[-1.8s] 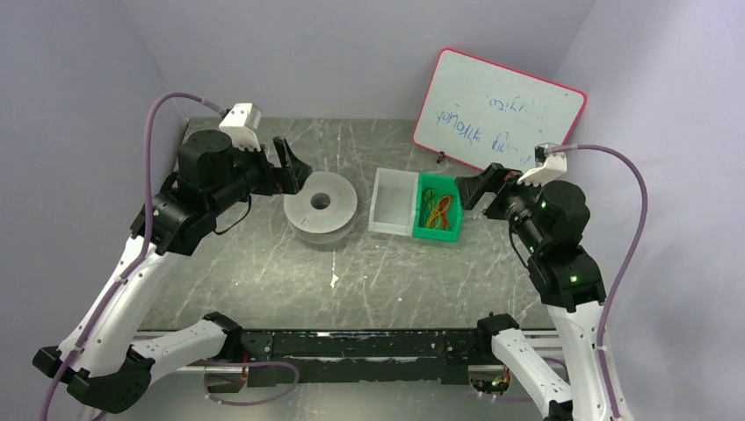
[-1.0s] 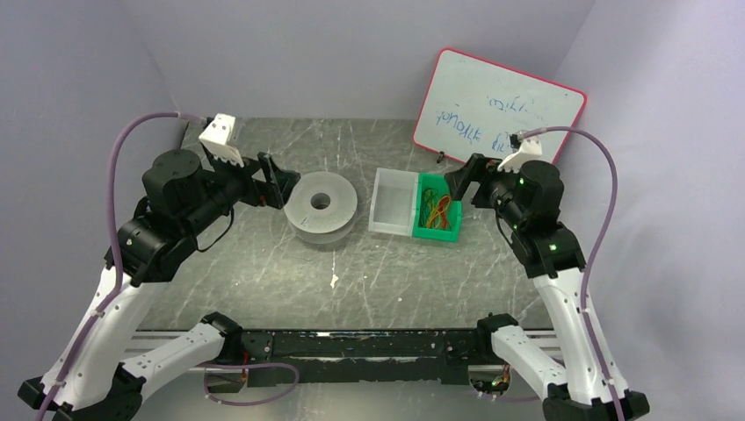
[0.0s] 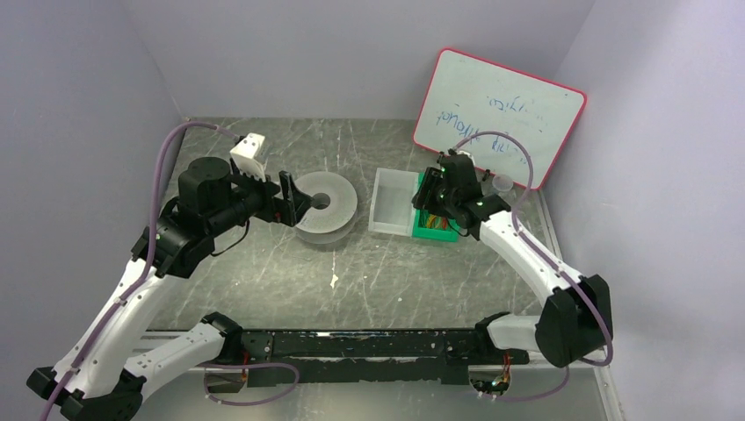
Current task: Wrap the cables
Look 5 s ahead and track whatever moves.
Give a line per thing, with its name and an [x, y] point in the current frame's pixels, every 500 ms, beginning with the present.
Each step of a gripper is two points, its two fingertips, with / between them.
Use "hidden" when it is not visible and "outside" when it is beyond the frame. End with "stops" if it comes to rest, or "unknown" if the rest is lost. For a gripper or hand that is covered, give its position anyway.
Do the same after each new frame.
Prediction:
green plastic bin: [438, 207] [438, 207] [436, 208] [426, 212] stops
robot's left gripper: [281, 189]/[313, 199] [281, 190]/[313, 201] [280, 192]/[312, 204] [280, 193]/[312, 205] [279, 194]/[311, 206] [279, 194]/[310, 206] stops
robot's right gripper: [415, 200]/[432, 205] [428, 205]/[434, 207] [423, 213]/[423, 213] [408, 211]/[408, 211] [423, 191]/[428, 193] [426, 203]/[432, 207] [416, 205]/[421, 209] [414, 208]/[419, 211] [414, 205]/[417, 208] [419, 201]/[419, 201] [434, 165]/[434, 165]

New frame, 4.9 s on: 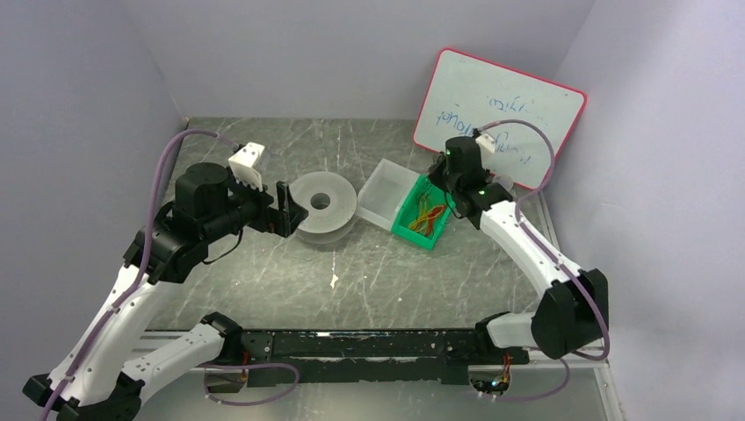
thin dark green cable: [425, 200] [423, 184] [413, 189] [396, 211] [389, 226] [387, 228] [388, 228] [388, 229] [389, 231] [387, 243] [386, 255]
robot's left gripper: [275, 200]/[307, 211] [275, 197]/[307, 208] [298, 199]/[325, 209] [329, 192]/[345, 206] [365, 194]/[370, 207] [385, 206]/[391, 217] [393, 197]/[397, 206] [396, 199]/[399, 205] [399, 204]/[399, 204] [366, 216]/[366, 216] [341, 237]/[341, 237]
robot's right gripper: [433, 168]/[433, 168] [432, 156]/[432, 156] [415, 155]/[415, 155] [398, 170]/[398, 170] [390, 181]/[390, 181] [386, 182]/[386, 182] [386, 178]/[386, 178] [388, 178]/[388, 178] [390, 179]/[390, 179] [413, 180]/[413, 180] [406, 228]/[406, 228]

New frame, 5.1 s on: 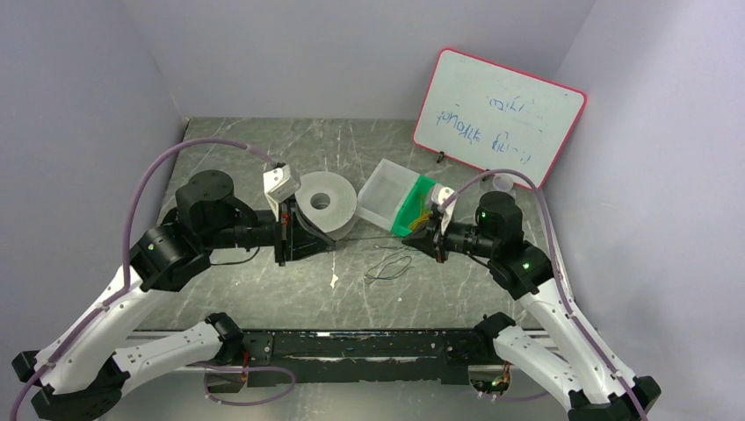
thin dark green cable: [385, 258] [369, 269] [352, 283] [353, 283] [353, 283] [353, 283] [364, 269] [382, 256] [391, 256] stops
robot's left gripper: [335, 245]/[335, 246] [327, 265]/[327, 265] [331, 266]/[331, 267] [334, 265]/[334, 265] [337, 262]/[337, 262] [337, 261]/[337, 262] [327, 239]/[335, 257] [300, 209]/[320, 227] [302, 217]/[327, 231] [314, 220]/[338, 239] [322, 226]/[338, 247]
robot's right gripper: [403, 239]/[403, 239] [401, 253]/[403, 239] [392, 243]/[393, 223] [371, 258]/[369, 240] [360, 268]/[358, 253] [360, 261]/[360, 261] [377, 240]/[377, 240] [418, 206]/[418, 206] [439, 207]/[439, 207] [440, 217]/[440, 217] [438, 223]/[438, 223]

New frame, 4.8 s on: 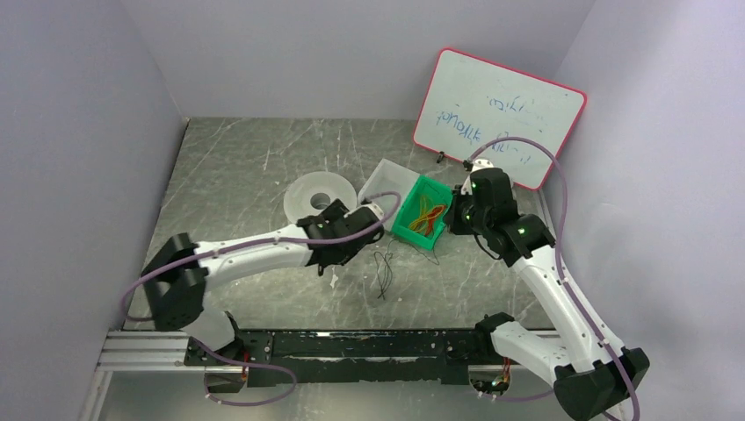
white cable spool: [320, 207] [320, 207] [320, 207] [319, 205] [318, 203] [313, 202] [308, 210] [312, 230] [323, 245] [328, 251] [327, 252]
clear plastic bin: [387, 194] [387, 194] [387, 194] [387, 194] [388, 188] [390, 179] stops
thin dark green cable: [393, 261] [393, 262] [393, 263] [393, 264] [393, 264] [393, 264] [393, 264] [390, 260] [383, 253] [375, 253] [368, 263]
robot's left gripper: [320, 224]/[339, 244] [327, 220]/[340, 239] [332, 212]/[342, 228] [325, 211]/[332, 224] [321, 208]/[323, 210] [314, 196]/[315, 197] [303, 204]/[304, 204] [301, 220]/[301, 221] [308, 240]/[309, 240] [312, 240]/[315, 242] [309, 237]/[318, 242]
robot's right gripper: [445, 219]/[445, 219] [433, 227]/[433, 227] [434, 226]/[434, 226] [434, 227]/[434, 227] [434, 227]/[434, 227] [434, 227]/[434, 227] [433, 227]/[433, 227] [428, 217]/[428, 217] [413, 210]/[413, 210] [396, 220]/[396, 220] [380, 236]/[380, 236]

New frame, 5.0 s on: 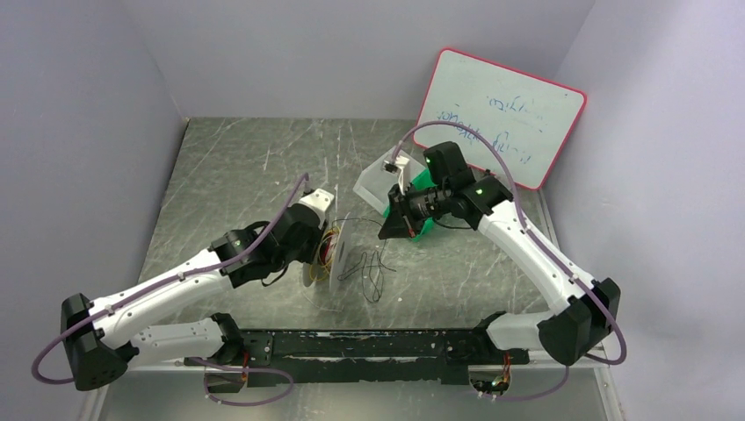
robot's left gripper: [308, 237]/[318, 242] [302, 233]/[318, 241] [297, 224]/[318, 236] [298, 228]/[318, 240] [301, 225]/[321, 237] [310, 225]/[326, 236] [312, 227]/[324, 235] [315, 229]/[323, 235] [318, 231]/[319, 231] [317, 233]/[318, 233] [325, 234]/[326, 235]
robot's right gripper: [379, 236]/[379, 236] [375, 228]/[375, 228] [367, 234]/[367, 234] [360, 241]/[360, 241] [356, 242]/[356, 242] [354, 244]/[354, 244] [355, 249]/[355, 249] [353, 249]/[353, 249] [352, 252]/[352, 252] [360, 240]/[360, 240] [374, 228]/[374, 228]

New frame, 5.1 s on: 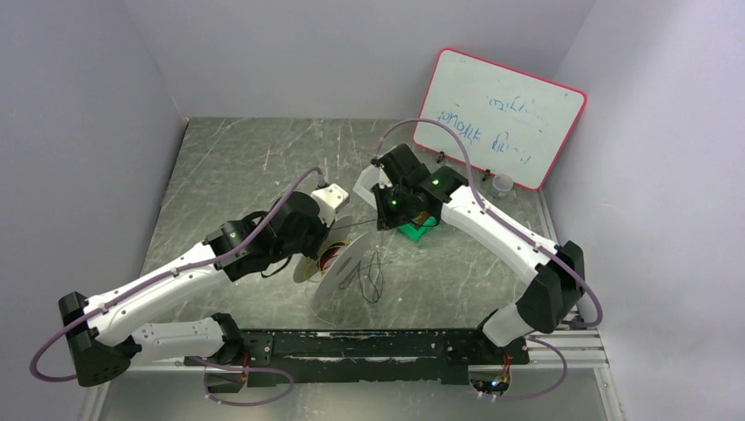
white cable spool: [328, 263] [313, 258] [315, 222] [319, 205] [318, 199] [315, 200] [312, 201] [310, 201] [301, 187] [308, 162] [309, 160]
thin dark green cable: [368, 265] [367, 263] [367, 248] [360, 230] [359, 221] [359, 221] [360, 221] [360, 217] [361, 213] [366, 213] [372, 204]
robot's left gripper: [325, 233]/[325, 234] [308, 228]/[309, 229] [304, 195]/[305, 195] [305, 178]/[305, 178] [301, 172]/[302, 172] [294, 172]/[295, 173] [292, 175]/[293, 175] [288, 175]/[289, 175] [276, 160]/[277, 160] [277, 130]/[278, 130] [277, 127]/[278, 127]
robot's right gripper: [381, 227]/[382, 227] [396, 220]/[409, 216] [387, 235]/[404, 230] [364, 250]/[378, 240] [359, 242]/[373, 224] [360, 235]/[377, 221] [352, 230]/[367, 220] [354, 221]/[354, 221] [372, 233]/[372, 233] [381, 251]/[381, 251] [404, 217]/[404, 217]

